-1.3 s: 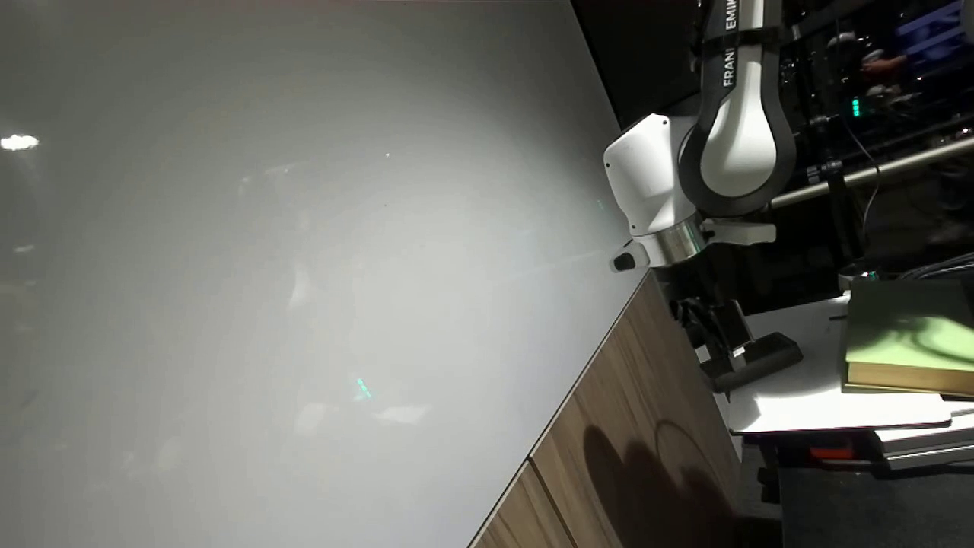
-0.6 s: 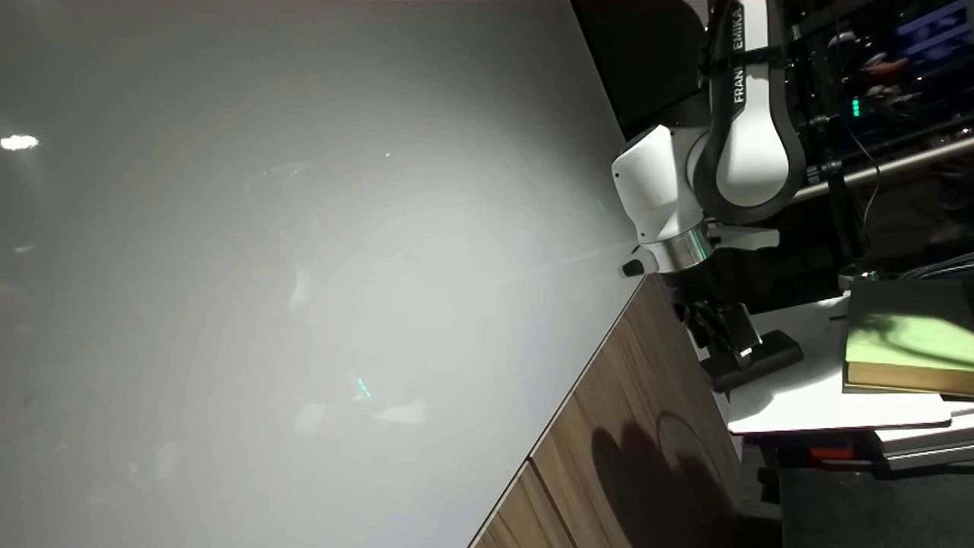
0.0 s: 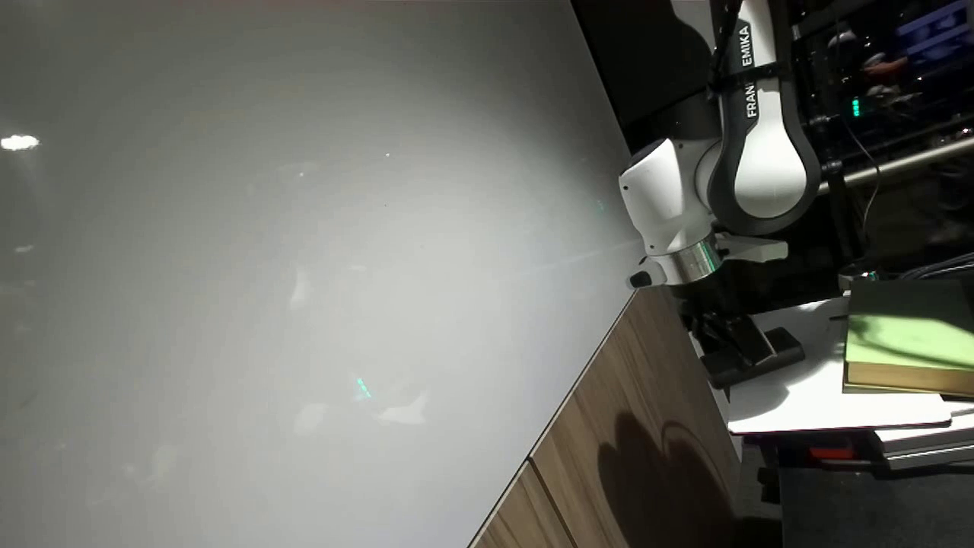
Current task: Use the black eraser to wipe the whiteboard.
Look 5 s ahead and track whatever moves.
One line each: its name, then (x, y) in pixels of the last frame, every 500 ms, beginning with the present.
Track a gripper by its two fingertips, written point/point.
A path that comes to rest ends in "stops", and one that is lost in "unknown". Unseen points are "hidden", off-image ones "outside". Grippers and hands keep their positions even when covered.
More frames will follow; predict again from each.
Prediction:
black eraser: (753, 358) (747, 356) (742, 345) (741, 340) (743, 341) (744, 346) stops
gripper: (713, 356)/(753, 379) (718, 365)/(743, 380) (711, 356)/(732, 373) (720, 336)/(733, 355) (724, 340)/(730, 360) (719, 334)/(726, 365) (718, 331)/(724, 364) (696, 293)/(707, 321) (667, 241)/(681, 259) (665, 201)/(679, 214) (668, 205)/(682, 219)

